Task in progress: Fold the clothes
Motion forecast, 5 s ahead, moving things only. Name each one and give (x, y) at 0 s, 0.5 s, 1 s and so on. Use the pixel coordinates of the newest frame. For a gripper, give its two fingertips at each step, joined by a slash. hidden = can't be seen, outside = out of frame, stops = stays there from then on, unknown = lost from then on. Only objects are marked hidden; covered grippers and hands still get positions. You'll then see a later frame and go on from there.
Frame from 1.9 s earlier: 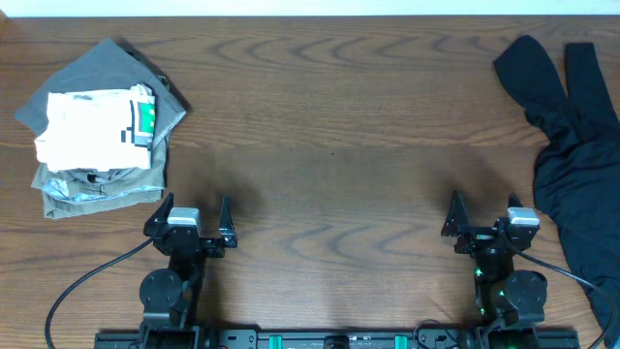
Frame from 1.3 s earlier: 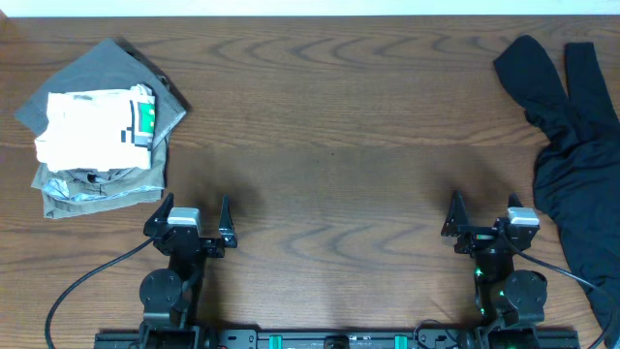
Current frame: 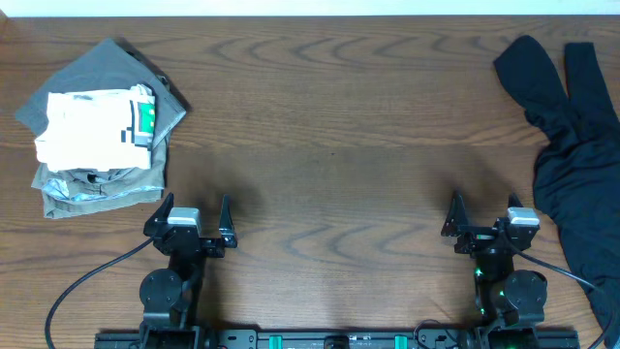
dark leggings with red-trimmed waistband: (579, 160) (579, 160) (579, 160) (579, 160) (579, 160) (579, 160) (579, 160) (579, 160) (576, 158) (513, 122) (484, 116)
robot's left gripper: (176, 195)/(227, 198) (176, 195)/(227, 198) (176, 196)/(227, 197) (168, 189)/(221, 188) (169, 187)/(222, 182) (167, 182)/(221, 177) (167, 182)/(221, 177) (167, 180)/(221, 175) (167, 179)/(221, 175) (167, 176)/(221, 171) (168, 172)/(223, 168)
robot's right gripper: (457, 191)/(508, 194) (457, 191)/(508, 194) (446, 195)/(495, 194) (458, 196)/(512, 197) (458, 166)/(514, 164) (590, 185)/outside (614, 227)/outside (582, 228)/(597, 254) (577, 225)/(577, 225) (490, 141)/(494, 142) (474, 147)/(499, 151)

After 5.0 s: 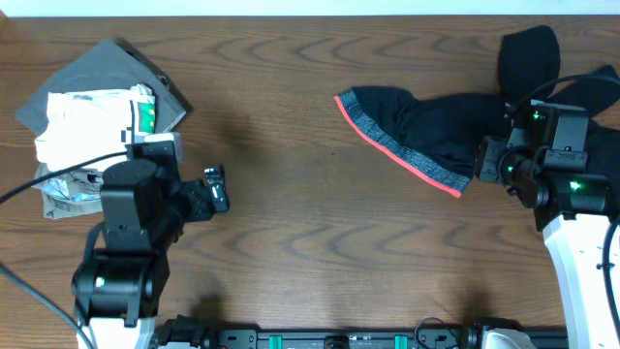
dark leggings with red-trimmed waistband: (483, 116) (483, 116) (483, 116) (483, 116) (483, 116) (483, 116) (483, 116) (485, 116) (481, 116) (427, 98) (384, 83)
robot's left gripper: (170, 171)/(224, 166) (247, 126)/(292, 133) (306, 115)/(343, 126) (325, 101)/(359, 108) (334, 99)/(359, 105) (343, 101)/(366, 107) (335, 91)/(362, 98) (341, 93)/(364, 100) (347, 100)/(348, 100) (280, 55)/(281, 55) (237, 106)/(270, 93)
robot's right gripper: (475, 148)/(501, 153) (501, 167)/(529, 178) (499, 181)/(528, 192) (498, 187)/(527, 198) stops

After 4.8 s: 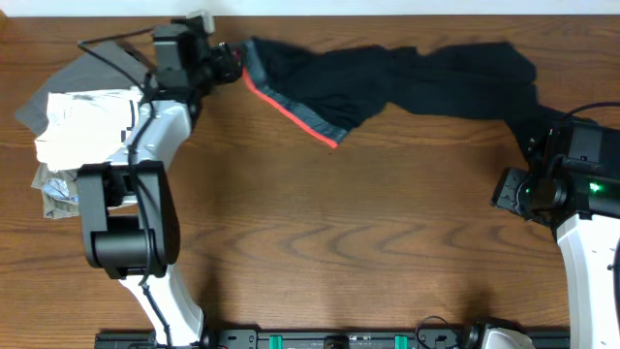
dark leggings with red-trimmed waistband: (386, 83) (382, 83) (382, 82) (382, 81) (382, 80) (390, 99) (375, 115) (356, 124) (347, 118) stops
robot's left gripper: (222, 61)/(245, 55) (272, 137)/(307, 131) (310, 144)/(345, 160) (326, 135)/(346, 151) (321, 131)/(322, 131) (291, 86)/(292, 87) (272, 104)/(274, 105) (215, 28)/(232, 31) (206, 130)/(251, 133) (225, 163)/(267, 164) (245, 176)/(271, 174)

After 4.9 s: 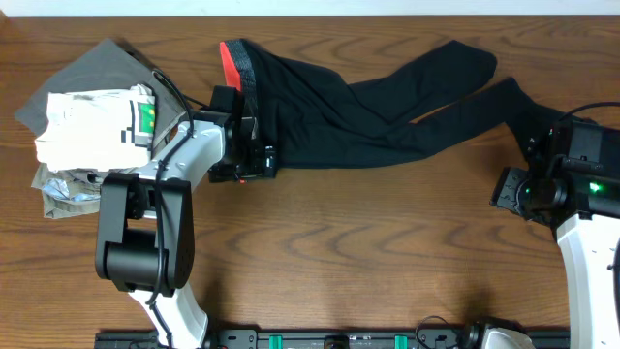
dark leggings with red-trimmed waistband: (347, 118) (337, 124) (327, 130) (322, 134) stops
black garment with white logo: (585, 184) (585, 184) (585, 184) (585, 184) (587, 186) (593, 193) (588, 187) (588, 187) (588, 187) (595, 204) (602, 213)
robot's left gripper: (237, 176)/(274, 175) (247, 192)/(248, 191) (202, 199)/(204, 198) (202, 196)/(204, 196) stops
robot's right gripper: (497, 189)/(526, 201) (496, 189)/(527, 201) (489, 166)/(521, 177) (479, 156)/(502, 165) (535, 164)/(551, 172) (592, 185)/(609, 200) (528, 129)/(546, 138) (543, 113)/(544, 113) (529, 130)/(529, 130) (585, 154)/(589, 156) (605, 145)/(618, 154)

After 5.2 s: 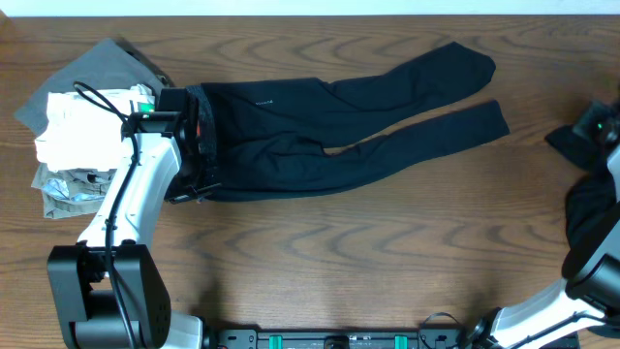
dark leggings with red-trimmed waistband: (322, 135) (322, 135) (322, 135) (322, 141) (322, 148) (323, 154) (327, 171) stops
robot's left gripper: (202, 194)/(204, 193) (202, 193)/(204, 192) (202, 192)/(204, 192) (202, 192)/(204, 192) (199, 209)/(200, 208) (196, 229)/(197, 228) (171, 234)/(211, 225) (187, 198)/(205, 193) (213, 159)/(219, 157) (222, 167)/(227, 166) (221, 167)/(227, 166)
robot's right gripper: (586, 111)/(601, 119) (509, 121)/(529, 127) (497, 124)/(514, 129) (496, 135)/(496, 135) (552, 188)/(552, 188) (561, 204)/(561, 204) (555, 196)/(574, 206) (548, 153)/(571, 166) (516, 98)/(544, 106) (480, 89)/(501, 94) (478, 82)/(481, 83)

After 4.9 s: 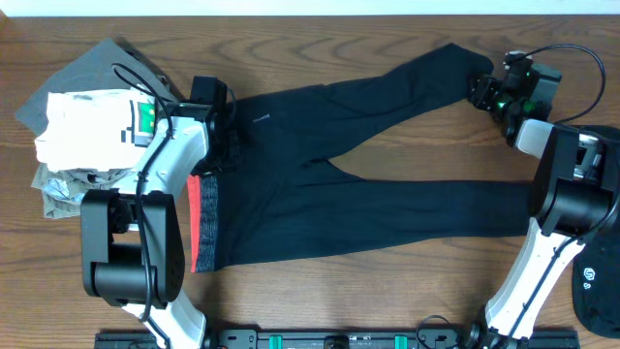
dark leggings with red-trimmed waistband: (327, 173) (332, 175) (336, 177) (339, 177) (341, 177) (341, 177) (341, 177) (341, 177) (340, 173) (338, 170) (337, 169)
robot's left gripper: (221, 167)/(227, 166) (222, 167)/(227, 165) (222, 166)/(227, 165) (228, 150)/(233, 149) (244, 134)/(249, 134) (216, 130)/(234, 128) (218, 122)/(235, 120) (228, 126)/(231, 125) (222, 110)/(223, 110) (207, 96)/(225, 93) (191, 144)/(231, 141)
robot's right gripper: (471, 79)/(486, 83) (491, 96)/(491, 96) (534, 107)/(535, 107) (541, 124)/(543, 124) (546, 126)/(549, 127) (543, 131)/(548, 133) (540, 139)/(544, 141) (539, 141)/(544, 143) (539, 142)/(543, 144) (538, 142)/(544, 144) (522, 149)/(550, 159)

